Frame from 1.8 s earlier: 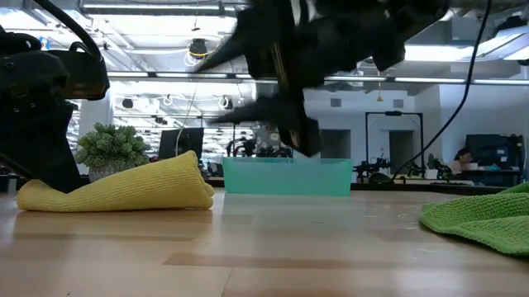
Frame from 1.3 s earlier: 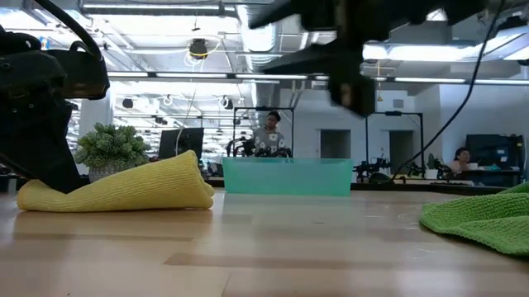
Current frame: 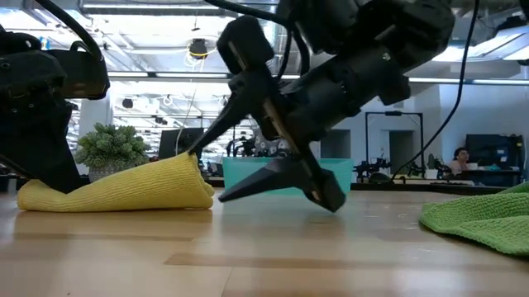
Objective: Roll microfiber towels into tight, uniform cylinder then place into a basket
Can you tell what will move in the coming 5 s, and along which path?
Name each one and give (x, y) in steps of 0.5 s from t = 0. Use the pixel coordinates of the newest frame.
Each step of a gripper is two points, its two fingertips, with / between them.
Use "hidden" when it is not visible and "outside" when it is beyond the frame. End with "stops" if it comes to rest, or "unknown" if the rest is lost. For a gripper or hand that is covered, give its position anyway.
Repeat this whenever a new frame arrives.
yellow rolled towel: (122, 187) (122, 187) (132, 189) (141, 191) (151, 193) (149, 196) (153, 197) (141, 191) (139, 190) (139, 191) (142, 195)
robot's left gripper: (66, 211)/(67, 212) (66, 211)/(67, 212) (82, 208)/(86, 207) (102, 205)/(107, 203) (109, 203)/(113, 200) (110, 204)/(114, 201) (112, 208)/(119, 206) (108, 158)/(106, 147) (85, 134)/(87, 115) (88, 162)/(92, 136) (94, 207)/(104, 190)
robot's right gripper: (188, 150)/(220, 198) (184, 148)/(213, 192) (183, 152)/(212, 195) (198, 176)/(230, 214) (209, 191)/(237, 221) (223, 207)/(225, 208) stops

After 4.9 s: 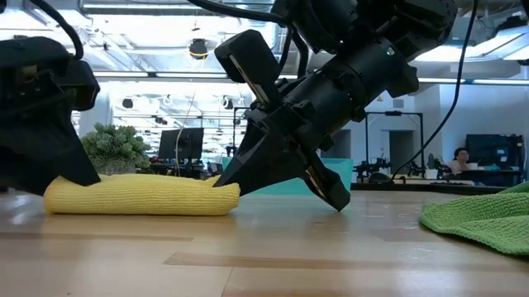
yellow rolled towel: (141, 195) (145, 195) (148, 191) (169, 172) (207, 149) (232, 132) (247, 122) (263, 141) (277, 161) (283, 173) (283, 177)
robot's left gripper: (90, 203)/(100, 186) (108, 205)/(112, 198) (113, 200)/(113, 198) (149, 171)/(149, 170) (193, 140)/(194, 139) (221, 125)/(222, 124) (228, 108)/(228, 108) (250, 135)/(251, 134) (259, 157)/(260, 157) (260, 163)/(261, 163) (255, 165)/(261, 164)
robot's right gripper: (224, 208)/(227, 210) (224, 208)/(227, 210) (218, 200)/(219, 201) (215, 188)/(216, 189) (241, 144)/(242, 144) (250, 148)/(251, 149) (266, 132)/(266, 132) (279, 143)/(280, 143) (302, 156)/(303, 156) (303, 174)/(304, 174) (305, 174)/(305, 174)

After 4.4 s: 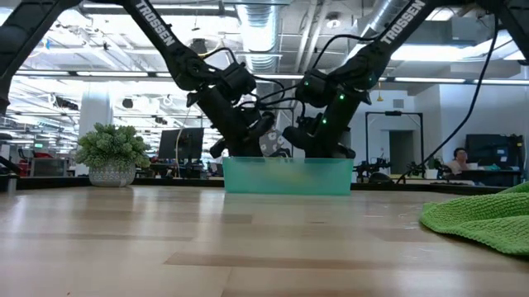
robot's left gripper: (261, 163)/(261, 163) (256, 165)/(261, 164) (251, 149)/(259, 146) (239, 119)/(245, 118) (233, 118)/(239, 118) (238, 125)/(244, 124) (254, 96)/(259, 92) (252, 78)/(253, 71) (251, 78)/(250, 70) (250, 79)/(249, 72) (249, 81)/(248, 73)
robot's right gripper: (303, 174)/(304, 174) (305, 174)/(305, 174) (304, 174)/(306, 174) (300, 170)/(309, 171) (308, 156)/(321, 157) (341, 115)/(348, 115) (370, 84)/(375, 92) (408, 121)/(410, 129) (468, 192)/(467, 193) (503, 200)/(506, 205) (524, 206)/(524, 207)

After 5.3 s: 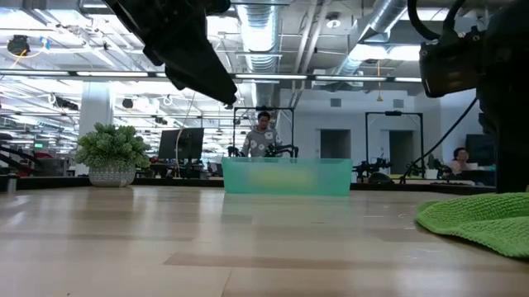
green microfiber towel: (498, 220) (481, 203) (463, 198) (457, 197) (451, 196) (446, 196) (425, 207) (360, 222) (300, 205) (289, 196) (291, 194)
robot's left gripper: (235, 97)/(235, 89) (235, 97)/(233, 90) (243, 90)/(241, 80) (302, 90)/(306, 69) (334, 129)/(343, 105) (339, 124)/(343, 112) (307, 137)/(307, 136) (225, 164)/(225, 164) (193, 134)/(193, 134) (196, 117)/(196, 117) (205, 111)/(205, 111)
robot's right gripper: (511, 203)/(510, 203) (453, 156)/(453, 157) (410, 135)/(409, 135) (399, 129)/(399, 129) (382, 121)/(382, 122) (379, 119)/(379, 119) (364, 107)/(364, 111) (361, 130)/(363, 135) (411, 162)/(412, 158) (460, 157)/(461, 153) (442, 162)/(448, 163)

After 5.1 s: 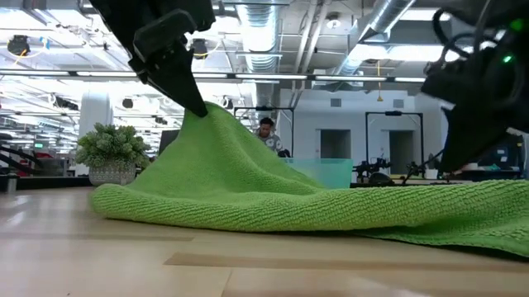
green microfiber towel: (292, 194) (292, 194) (292, 196) (297, 187) (302, 172) (306, 130) (287, 87) (270, 70) (269, 77) (265, 115) (269, 114)
robot's left gripper: (205, 111)/(205, 111) (206, 111)/(206, 111) (206, 111)/(206, 111) (207, 108)/(207, 108) (201, 74)/(201, 74) (186, 3)/(186, 3) outside outside outside outside (108, 8)/(108, 8)
robot's right gripper: (439, 169)/(445, 170) (425, 191)/(440, 190) (417, 210)/(431, 207) (422, 204)/(423, 204) (407, 125)/(407, 125) (390, 40)/(390, 40) outside outside outside outside (392, 20)/(392, 20)

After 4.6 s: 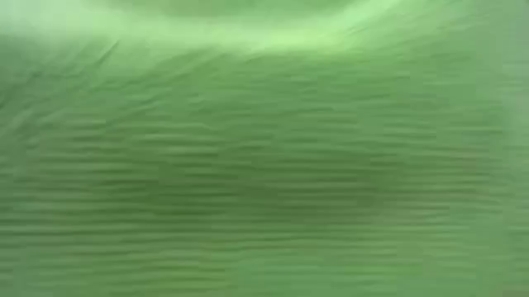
green microfiber towel: (264, 124) (270, 112) (276, 100) (277, 101) (273, 121) (268, 142) (264, 153) (271, 132) (263, 104) (256, 111) (260, 137)
robot's left gripper: outside (112, 9)/(112, 9) outside outside outside outside (141, 49)/(141, 49) outside outside outside (10, 55)/(10, 55)
robot's right gripper: outside (388, 21)/(388, 21) outside outside outside outside (372, 44)/(372, 44) outside outside outside (427, 21)/(427, 21)

